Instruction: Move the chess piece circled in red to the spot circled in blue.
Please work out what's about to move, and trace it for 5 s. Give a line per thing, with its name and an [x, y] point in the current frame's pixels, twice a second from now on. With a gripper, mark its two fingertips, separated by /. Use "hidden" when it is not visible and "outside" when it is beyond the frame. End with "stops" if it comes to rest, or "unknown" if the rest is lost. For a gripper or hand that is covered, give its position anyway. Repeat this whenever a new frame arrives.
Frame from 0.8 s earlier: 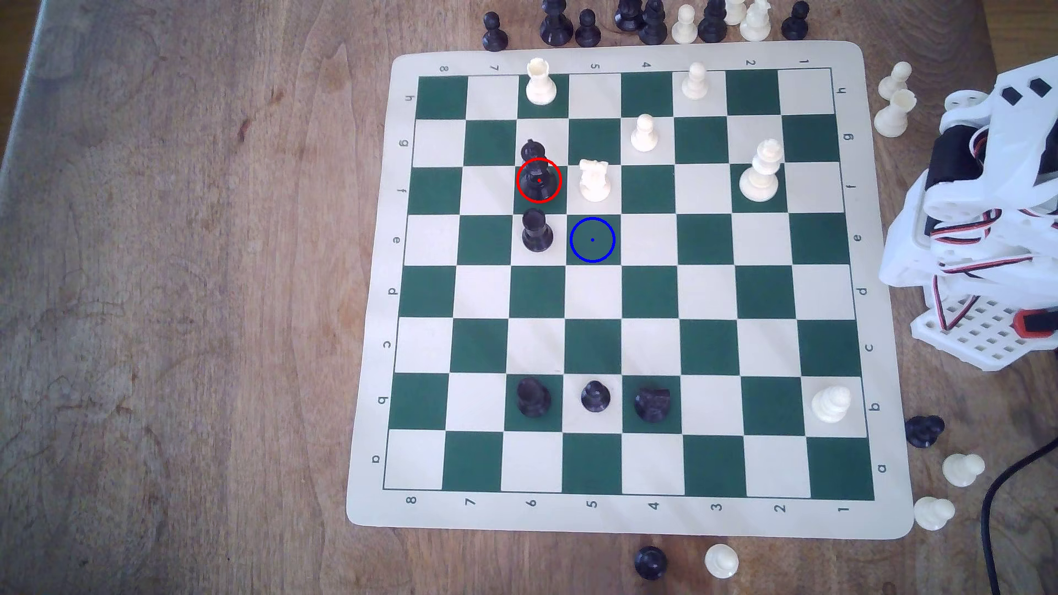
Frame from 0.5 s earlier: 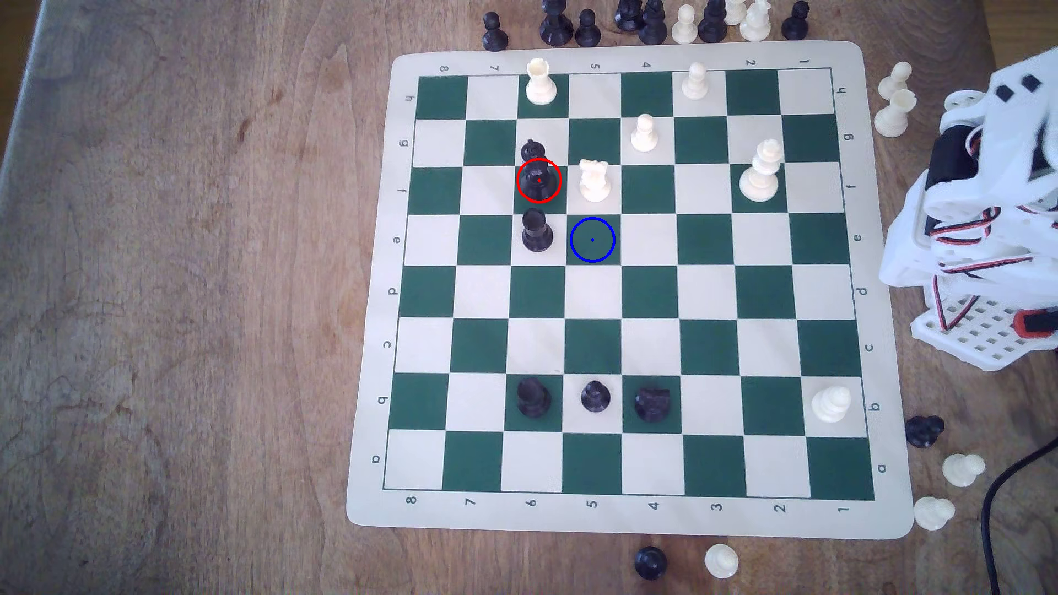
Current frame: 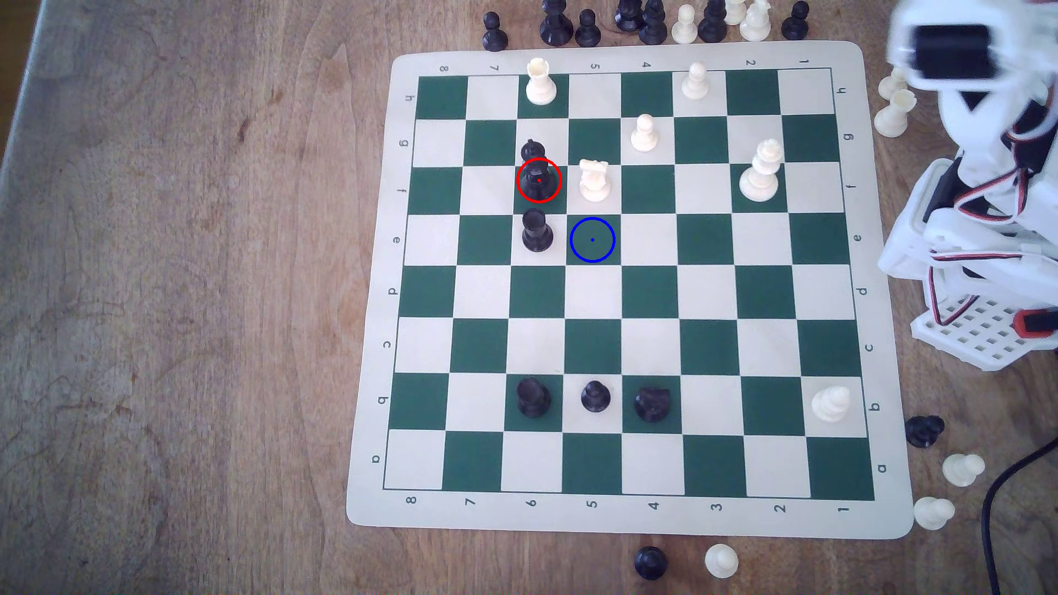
gripper: outside [654, 23]/[654, 22] [564, 116]/[565, 109] [524, 135]/[528, 120] [521, 130]/[531, 101] [518, 140]/[527, 112] [521, 164]/[529, 136] [525, 174]/[531, 152] [527, 176]/[531, 162] [531, 175]/[531, 174] [535, 173]/[542, 146]

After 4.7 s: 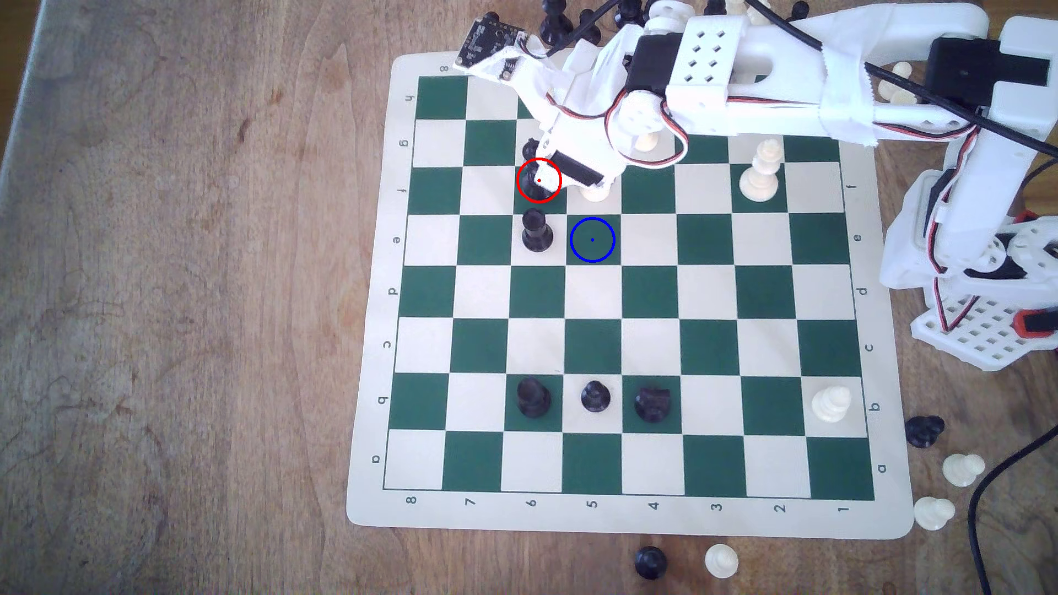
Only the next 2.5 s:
black chess king: [537, 172] [530, 164] [523, 155] [530, 159] [572, 204] [579, 220]
gripper: [537, 180]/[540, 169] [524, 168]/[531, 143] [519, 167]/[521, 158] [509, 149]/[511, 139] [561, 215]/[562, 205] [564, 225]/[565, 215]

